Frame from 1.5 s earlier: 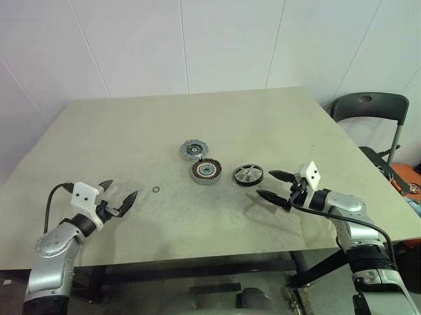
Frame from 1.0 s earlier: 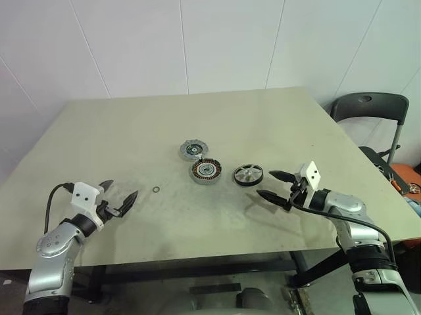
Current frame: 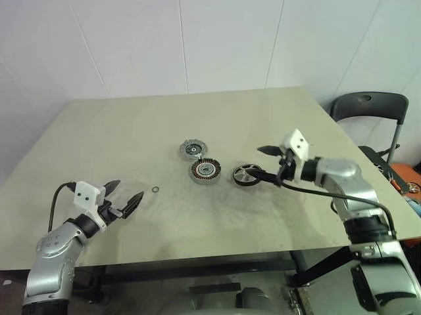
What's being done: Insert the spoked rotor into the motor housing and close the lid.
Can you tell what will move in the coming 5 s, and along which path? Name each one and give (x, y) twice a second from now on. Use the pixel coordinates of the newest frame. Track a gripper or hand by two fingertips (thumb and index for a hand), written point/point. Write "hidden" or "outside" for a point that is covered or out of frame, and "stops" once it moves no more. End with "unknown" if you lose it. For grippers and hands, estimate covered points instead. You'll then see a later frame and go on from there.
motor housing with copper coils: (206, 171) (206, 171) (206, 171) (204, 172) (199, 178) (200, 191) (198, 202) (198, 204) stops
round grey lid with circuit board: (194, 150) (194, 149) (194, 149) (192, 150) (184, 156) (185, 167) (184, 178) stops
left gripper: (120, 180)/(144, 192) (121, 181)/(145, 192) (122, 181)/(146, 192) (123, 181)/(147, 192) (134, 193)/(155, 209) (135, 195)/(155, 211) (134, 194)/(154, 210) (132, 194)/(153, 210) (132, 192)/(153, 207) (116, 191)/(140, 199) (132, 184)/(156, 194)
right gripper: (257, 149)/(245, 170) (240, 157)/(232, 178) (222, 166)/(218, 186) (212, 173)/(210, 183) (209, 176)/(208, 189) (210, 190)/(209, 203) (207, 201)/(205, 215) (206, 197)/(206, 215) (203, 182)/(209, 208) (199, 161)/(197, 193) (207, 175)/(209, 205)

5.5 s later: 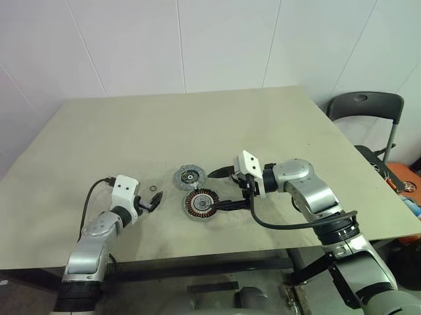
small metal ring: (153, 188) (153, 188) (155, 190) (157, 192) (133, 202) (148, 197) (174, 196) (195, 192) (197, 196) (199, 199) (200, 200)
left gripper: (139, 184)/(162, 192) (143, 182)/(166, 190) (150, 185)/(165, 191) (157, 190)/(162, 191) (133, 200)/(137, 202) (148, 195)/(152, 198) (175, 193)/(178, 199) (195, 189)/(197, 194) (197, 192)/(199, 198) (199, 195)/(201, 201) (200, 196)/(202, 202)
right gripper: (207, 176)/(209, 206) (207, 176)/(209, 206) (208, 175)/(209, 205) (208, 175)/(209, 204) (210, 174)/(211, 203) (214, 172)/(214, 201) (224, 169)/(223, 198) (227, 170)/(226, 198) stops

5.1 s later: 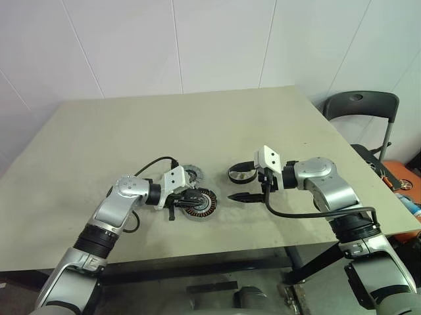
left gripper: (201, 197)/(203, 203) (199, 191)/(204, 208) (195, 178)/(204, 203) (182, 168)/(193, 192) (154, 179)/(168, 200) (145, 184)/(161, 204) (146, 183)/(162, 203) (147, 183)/(163, 203) (148, 183)/(164, 204) stops
right gripper: (229, 170)/(228, 197) (229, 170)/(228, 197) (228, 170)/(227, 197) (221, 173)/(220, 195) (203, 187)/(202, 193) (199, 200)/(199, 203) (197, 200)/(198, 203) (196, 200)/(197, 203) (194, 199)/(194, 202) (191, 197)/(192, 200) (190, 194)/(191, 197)

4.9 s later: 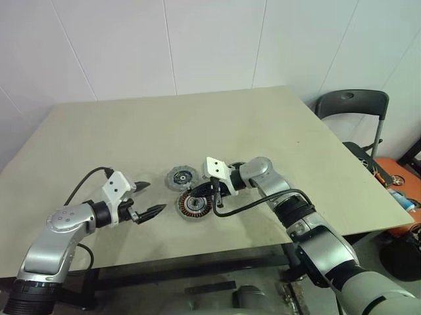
spoked rotor: (237, 173) (237, 173) (237, 173) (238, 173) (238, 173) (237, 173) (236, 173) (236, 173) (236, 173) (226, 176) (215, 180)
right gripper: (188, 192)/(189, 195) (193, 199)/(194, 201) (193, 181)/(193, 184) (221, 164)/(221, 165) (251, 159)/(250, 157) (257, 178)/(248, 163) (246, 180)/(233, 165) (244, 177)/(239, 170) (245, 177)/(241, 172) (236, 179)/(231, 175) (225, 182)/(220, 178)

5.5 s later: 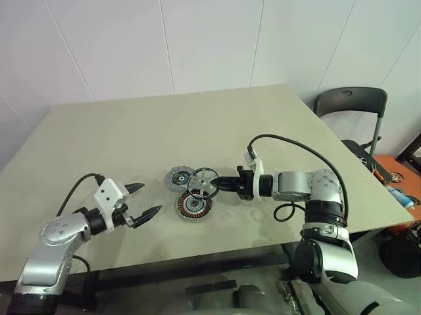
spoked rotor: (203, 184) (194, 194) (190, 199) (191, 199) (192, 199) (193, 201) (194, 202) (195, 203) stops
right gripper: (214, 185)/(209, 182) (205, 195)/(199, 191) (201, 201)/(195, 197) (202, 200)/(196, 196) (203, 199)/(197, 196) (205, 200)/(197, 194) (208, 199)/(197, 191) (211, 198)/(197, 188) (207, 190)/(196, 187) (193, 185)/(191, 186) (191, 198)/(193, 201)

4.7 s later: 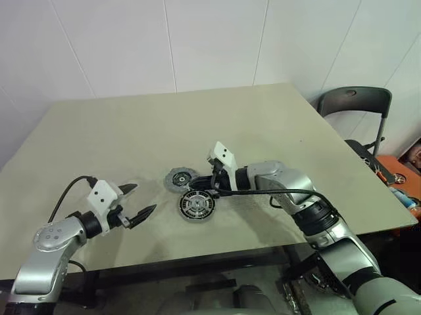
motor housing with copper coils: (197, 206) (197, 206) (197, 206) (197, 206) (197, 206) (199, 204) (204, 197) (205, 190) stops
round grey lid with circuit board: (181, 180) (181, 180) (181, 180) (182, 178) (182, 175) (188, 176) (210, 176) (233, 177) (236, 179) stops
spoked rotor: (197, 205) (197, 205) (197, 205) (197, 205) (197, 205) (199, 203) (204, 196) (205, 188) stops
right gripper: (188, 183)/(189, 186) (194, 197)/(195, 200) (205, 193)/(206, 196) (220, 192)/(221, 195) (224, 193)/(225, 197) (225, 193)/(225, 196) (224, 193)/(225, 196) (224, 193)/(225, 196) (224, 190)/(225, 195) (220, 183)/(224, 201) (216, 180)/(220, 209)
human hand: outside (287, 141)/(276, 147) (225, 161)/(209, 166) (205, 175)/(181, 174) (193, 166)/(178, 160) (205, 181)/(185, 181) (220, 204)/(191, 204) (217, 197)/(190, 176) (234, 159)/(215, 155) (243, 160)/(226, 158) (220, 171)/(201, 172)

